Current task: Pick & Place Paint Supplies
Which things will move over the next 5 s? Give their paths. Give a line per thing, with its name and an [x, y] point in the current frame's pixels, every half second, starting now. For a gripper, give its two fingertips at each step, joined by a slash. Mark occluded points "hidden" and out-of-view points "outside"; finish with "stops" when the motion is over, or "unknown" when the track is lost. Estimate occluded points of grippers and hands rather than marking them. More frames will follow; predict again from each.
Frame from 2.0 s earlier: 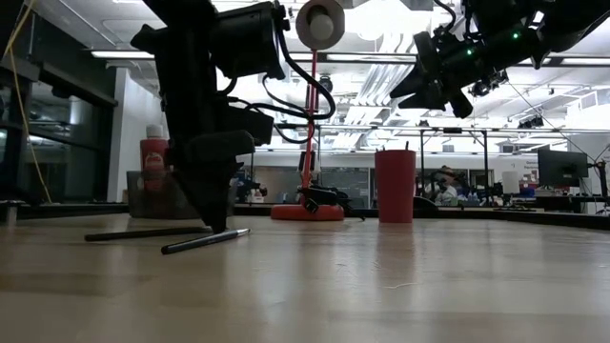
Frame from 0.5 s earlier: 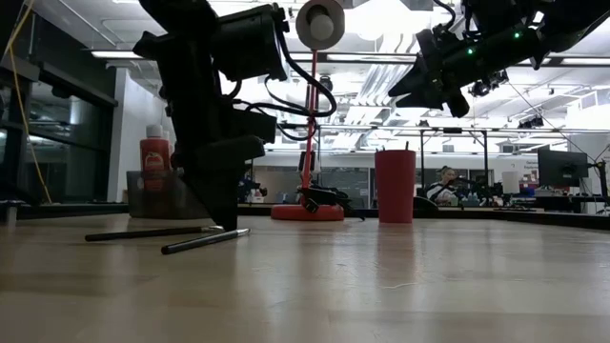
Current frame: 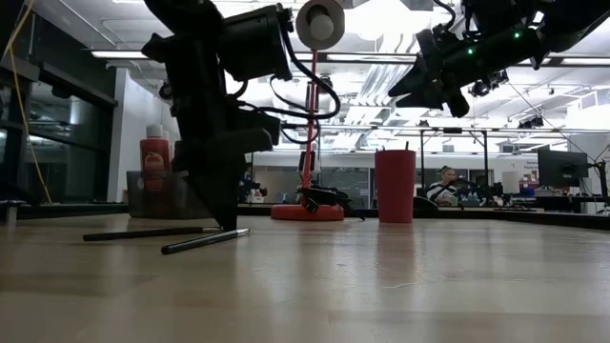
thin black paintbrush: [154, 232] [156, 228] [299, 99] [326, 37] [339, 14] [343, 17] [354, 37] [389, 115] [391, 181] stops
robot's left gripper: [215, 243]/[217, 244] [238, 218]/[238, 218] [341, 70]/[341, 70] outside outside outside outside [297, 28]/[302, 26] [276, 88]/[285, 86] [256, 136]/[268, 128] [254, 184]/[269, 181]
robot's right gripper: [390, 94]/[396, 104] [387, 89]/[392, 100] [383, 52]/[382, 68] outside/[376, 26] outside/[341, 10] outside [349, 40]/[350, 41] [391, 107]/[392, 107] [394, 126]/[403, 129] [386, 125]/[400, 133] [387, 112]/[401, 122]

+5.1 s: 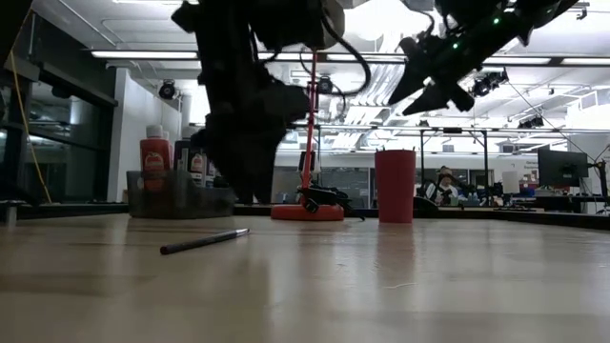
black paintbrush with silver ferrule: [205, 241] [205, 241] [202, 241] [197, 242] [182, 245] [166, 248] [168, 250] [181, 250] stops
robot's left gripper: [251, 194]/[267, 192] [245, 205]/[262, 204] [240, 230]/[257, 233] [232, 232]/[247, 233] [204, 199]/[224, 202] [181, 197]/[190, 195] [146, 187]/[180, 174] [174, 203]/[219, 188] [147, 216]/[190, 205] [130, 245]/[175, 238] [89, 294]/[130, 297]
robot's right gripper: [390, 104]/[403, 114] [402, 85]/[414, 95] [403, 75]/[414, 87] [401, 59]/[407, 74] [407, 51]/[407, 67] [414, 58]/[413, 75] [418, 64]/[417, 80] [421, 67]/[420, 83] stops

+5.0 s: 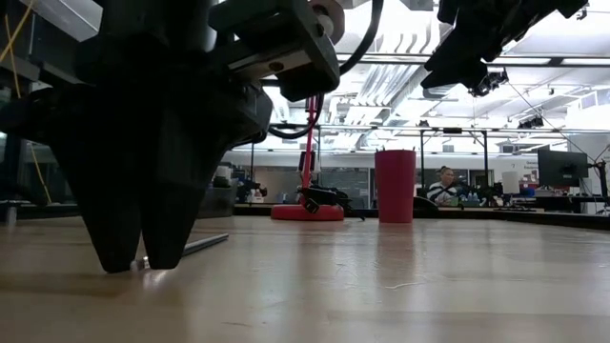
black paintbrush with silver ferrule: [179, 251] [179, 251] [189, 251] [206, 251] [223, 233] [261, 147] [315, 44] hidden hidden hidden hidden
robot's left gripper: [89, 294]/[130, 297] [86, 311]/[109, 313] [87, 311]/[108, 313] [96, 312]/[97, 312] [154, 244]/[154, 244] [187, 152]/[187, 152] [292, 42]/[292, 42] outside outside outside outside
robot's right gripper: [424, 70]/[422, 86] [424, 71]/[422, 86] [424, 71]/[422, 86] [424, 71]/[422, 86] [431, 60]/[425, 79] [450, 26]/[437, 58] outside outside outside outside outside

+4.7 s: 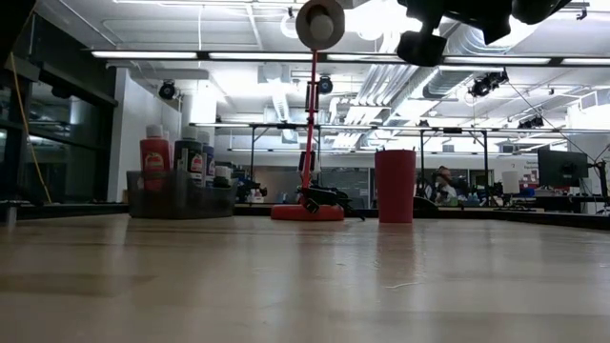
black paintbrush with silver ferrule: hidden hidden [384, 31] [389, 74] [392, 123] [394, 156] [395, 183] stops
robot's left gripper: outside outside outside [299, 29]/[296, 39] [374, 17]/[378, 19] outside outside [333, 24]/[341, 16] [215, 52]/[218, 44] [179, 62]/[180, 56] [176, 76]/[180, 72]
robot's right gripper: outside outside outside/[382, 0] [387, 80]/[388, 80] [390, 105]/[390, 105] [390, 112]/[390, 112] [393, 121]/[398, 124] [416, 87]/[421, 95] [449, 44]/[450, 55] [444, 43]/[442, 58] [457, 75]/[454, 89]

